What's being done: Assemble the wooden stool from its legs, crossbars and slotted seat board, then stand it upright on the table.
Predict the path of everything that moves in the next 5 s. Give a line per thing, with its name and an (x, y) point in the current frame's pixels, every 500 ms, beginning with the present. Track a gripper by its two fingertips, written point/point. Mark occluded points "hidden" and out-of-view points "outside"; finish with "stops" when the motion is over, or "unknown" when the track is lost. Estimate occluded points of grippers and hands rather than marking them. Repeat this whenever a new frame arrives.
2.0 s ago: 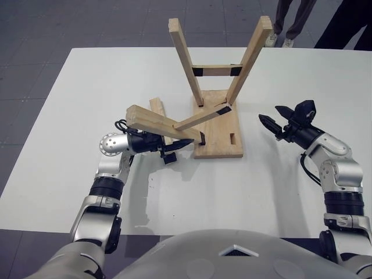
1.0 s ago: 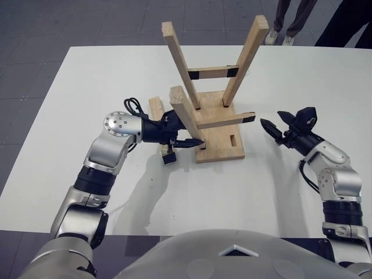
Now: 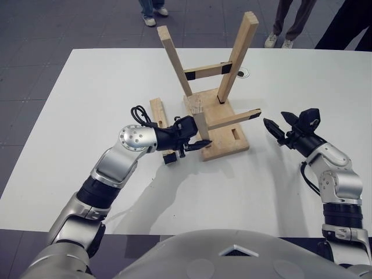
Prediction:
wooden stool seat with two joined legs: (213, 95) (196, 91) (196, 94) (211, 102) stops
wooden leg with crossbar: (210, 119) (201, 112) (205, 115) (219, 126) stops
wooden leg with black tip: (163, 130) (162, 132) (164, 133) (167, 133) (167, 133) (165, 132) (161, 128) (156, 125) (155, 124) (154, 127) (149, 123)
left gripper: (212, 141)/(205, 127) (205, 134)/(196, 122) (209, 137)/(198, 126) (222, 147)/(208, 127) (208, 150)/(191, 123) (187, 151)/(168, 129) (172, 146)/(150, 133) (158, 141)/(132, 137) (156, 143)/(130, 140) (148, 149)/(121, 149) (138, 148)/(118, 149)

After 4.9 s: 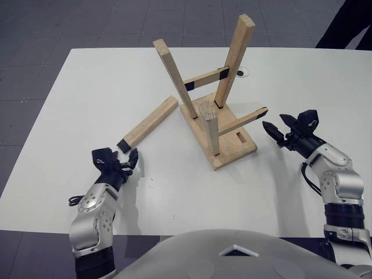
wooden stool seat with two joined legs: (211, 102) (211, 102) (211, 102) (211, 102) (211, 102) (211, 102) (211, 102) (209, 98) (206, 86) (206, 81) (206, 81)
wooden leg with crossbar: (219, 126) (219, 126) (219, 126) (219, 126) (219, 126) (219, 126) (219, 126) (212, 119) (196, 102) (191, 95) (191, 95)
wooden leg with black tip: (148, 124) (151, 122) (153, 120) (154, 120) (129, 87) (87, 27) (86, 12) (85, 10) (72, 6) hidden hidden
left gripper: (136, 148)/(117, 151) (144, 149)/(122, 140) (149, 147)/(127, 134) (149, 142)/(133, 134) (129, 114)/(112, 110) (98, 60)/(72, 59) (98, 39)/(70, 37) (98, 31)/(70, 29) (88, 12)/(59, 12) outside outside
right gripper: (262, 121)/(280, 115) (262, 119)/(279, 112) (262, 117)/(279, 110) (263, 117)/(280, 110) (270, 122)/(286, 114) (270, 143)/(280, 135) (247, 168)/(247, 162) (223, 169)/(224, 165) (202, 151)/(203, 147) (220, 125)/(223, 120) (284, 31)/(282, 23)

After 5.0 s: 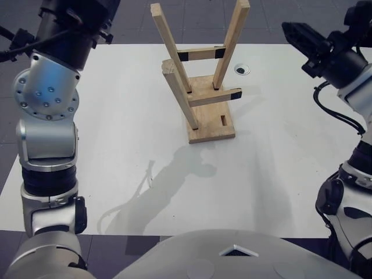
right gripper: (284, 31)/(282, 23) (285, 13)/(284, 7) outside outside outside outside outside outside outside outside outside

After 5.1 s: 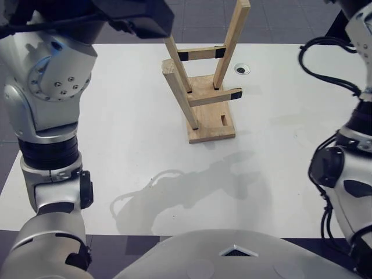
wooden leg with crossbar: (191, 95) (191, 95) (191, 95) (191, 95) (190, 95) (190, 94) (192, 92) (191, 90) (188, 89) (183, 90) (184, 90)
wooden leg with black tip: hidden hidden hidden (264, 73) (264, 71) (267, 72) (271, 77) (267, 83) (261, 86) (257, 82) (261, 76)
left gripper: outside outside outside (203, 119)/(191, 89) (191, 134)/(181, 111) (189, 136)/(180, 114) (191, 130)/(180, 107) (179, 125)/(167, 102) (173, 118)/(159, 97) (180, 116)/(164, 95) (190, 121)/(173, 102)
right gripper: outside outside outside (240, 105)/(244, 90) (239, 101)/(243, 87) (240, 101)/(246, 87) (244, 104)/(249, 91) (241, 107)/(246, 93) (234, 109)/(239, 94) (228, 106)/(234, 90) (231, 102)/(236, 85)

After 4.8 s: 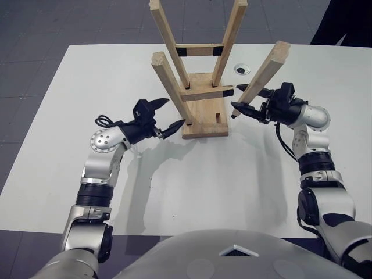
wooden stool seat with two joined legs: (202, 77) (203, 77) (202, 81) (198, 90) (195, 100) (198, 103) (210, 101) (221, 101) stops
wooden leg with crossbar: (183, 90) (185, 90) (186, 95) (185, 109) (185, 123) (186, 125) (189, 119) (192, 114) stops
wooden leg with black tip: (261, 77) (262, 74) (264, 74) (266, 80) (269, 87) (271, 89) (275, 93) (278, 103) (275, 116) (272, 117) (268, 118)
left gripper: (185, 120)/(170, 99) (196, 124)/(179, 106) (198, 130)/(181, 112) (188, 137)/(174, 117) (178, 144)/(167, 123) (177, 126)/(164, 107) (186, 110)/(172, 93) (190, 110)/(173, 92) (171, 109)/(151, 88) (173, 111)/(154, 91) (176, 113)/(156, 93)
right gripper: (231, 103)/(236, 86) (231, 100)/(236, 83) (232, 101)/(237, 84) (234, 108)/(238, 91) (236, 114)/(240, 97) (239, 116)/(242, 99) (244, 120)/(246, 102) (244, 129)/(247, 111) (237, 139)/(241, 121) (235, 139)/(240, 123) (233, 140)/(239, 124)

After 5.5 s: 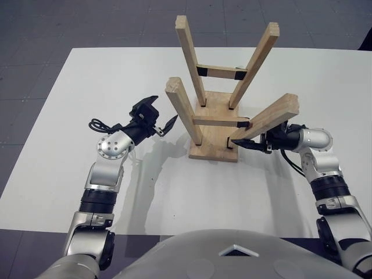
wooden stool seat with two joined legs: (218, 101) (220, 101) (221, 99) (222, 98) (222, 98) (222, 98) (223, 96) (224, 93) (226, 94) stops
wooden leg with crossbar: (194, 113) (196, 114) (197, 110) (197, 107) (195, 106) (194, 105) (195, 104) (197, 103) (202, 106) (205, 110) (203, 110)
wooden leg with black tip: (265, 120) (265, 118) (264, 115) (261, 113) (259, 113) (258, 113) (258, 111) (259, 105) (265, 105) (271, 111) (270, 112)
left gripper: (178, 115)/(159, 96) (175, 72)/(148, 42) (205, 42)/(177, 12) (238, 41)/(213, 16) (243, 69)/(223, 45) (248, 97)/(232, 73) (234, 106)/(221, 84) (190, 87)/(177, 69) (166, 76)/(154, 60) (170, 78)/(158, 62) (170, 80)/(158, 64)
right gripper: (231, 141)/(237, 126) (232, 141)/(238, 126) (231, 138)/(239, 124) (230, 136)/(238, 121) (229, 136)/(237, 121) (229, 136)/(237, 121) (229, 135)/(237, 120) (232, 131)/(239, 117) (236, 132)/(243, 117) (239, 138)/(246, 123) (238, 142)/(244, 127)

